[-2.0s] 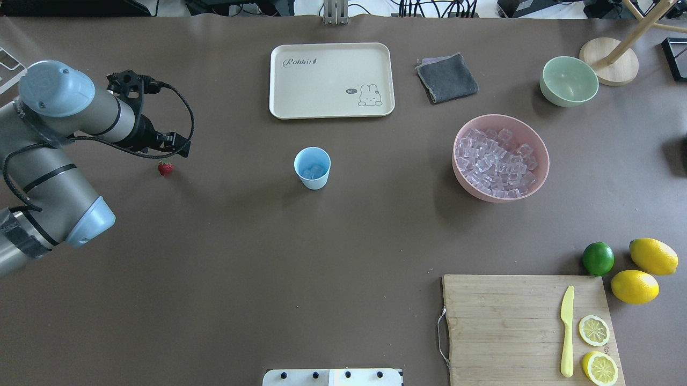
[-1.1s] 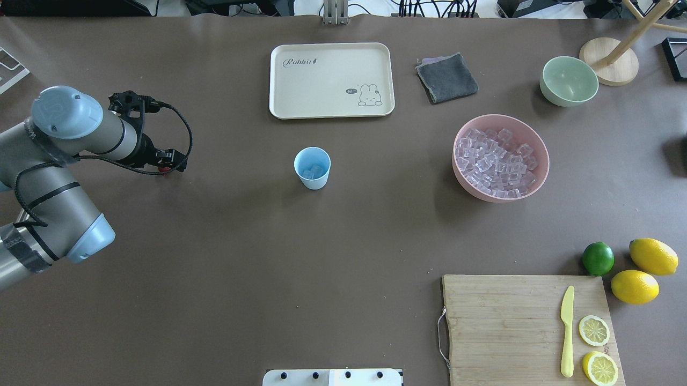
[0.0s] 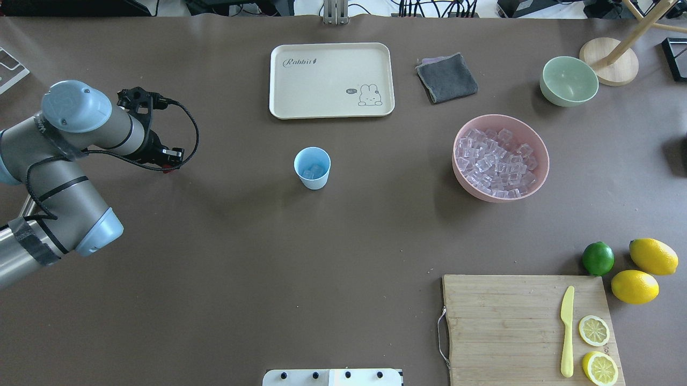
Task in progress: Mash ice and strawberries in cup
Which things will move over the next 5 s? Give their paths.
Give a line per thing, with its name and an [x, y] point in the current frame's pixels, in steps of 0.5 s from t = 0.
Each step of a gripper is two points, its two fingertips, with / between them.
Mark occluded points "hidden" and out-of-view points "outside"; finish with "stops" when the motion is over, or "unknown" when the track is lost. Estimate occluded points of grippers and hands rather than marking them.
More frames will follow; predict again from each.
red strawberry: [167, 166] [208, 139] [268, 151] [313, 165] [313, 170] stops
robot's left gripper: [163, 162]/[176, 164] [199, 135]/[212, 137] [279, 131]/[293, 130] [305, 161]/[319, 159] [298, 162]/[322, 160] [270, 155]/[309, 150] [156, 141]/[195, 137] [29, 144]/[71, 148] [8, 163]/[45, 169] [10, 170]/[44, 176] [17, 179]/[47, 185]

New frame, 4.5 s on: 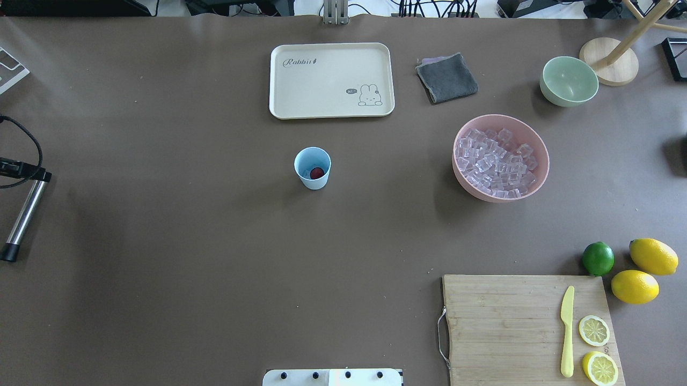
steel muddler with black tip: [26, 216] [27, 216] [28, 217] [56, 179] [106, 109] [178, 66] [266, 82] [304, 105] [308, 119] stops
robot's left gripper: [10, 170]/[44, 176] [17, 179]/[47, 185] [30, 189]/[45, 192] [45, 180]/[55, 183] [108, 86]/[119, 90] [166, 21]/[179, 24] [274, 49]/[289, 50] [293, 80]/[307, 81] [298, 97]/[312, 98] [301, 82]/[315, 83] [297, 91]/[311, 92]

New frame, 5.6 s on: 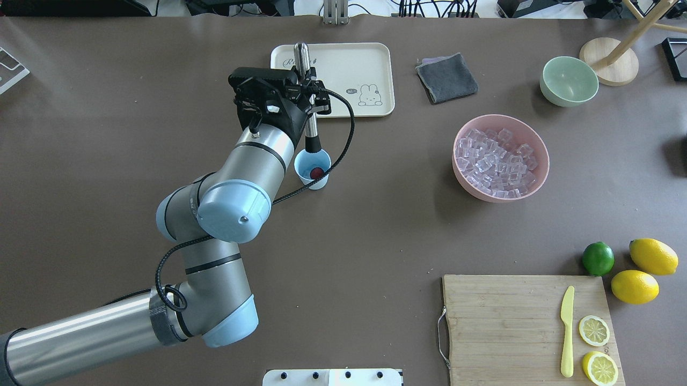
steel muddler with black tip: [307, 99] [210, 125] [113, 151] [16, 177] [20, 190] stops
robot's left gripper: [297, 69]/[311, 70] [227, 66]/[239, 65] [94, 107]/[106, 106] [18, 149]/[30, 150] [1, 158]/[24, 160] outside/[9, 126] outside outside outside outside outside

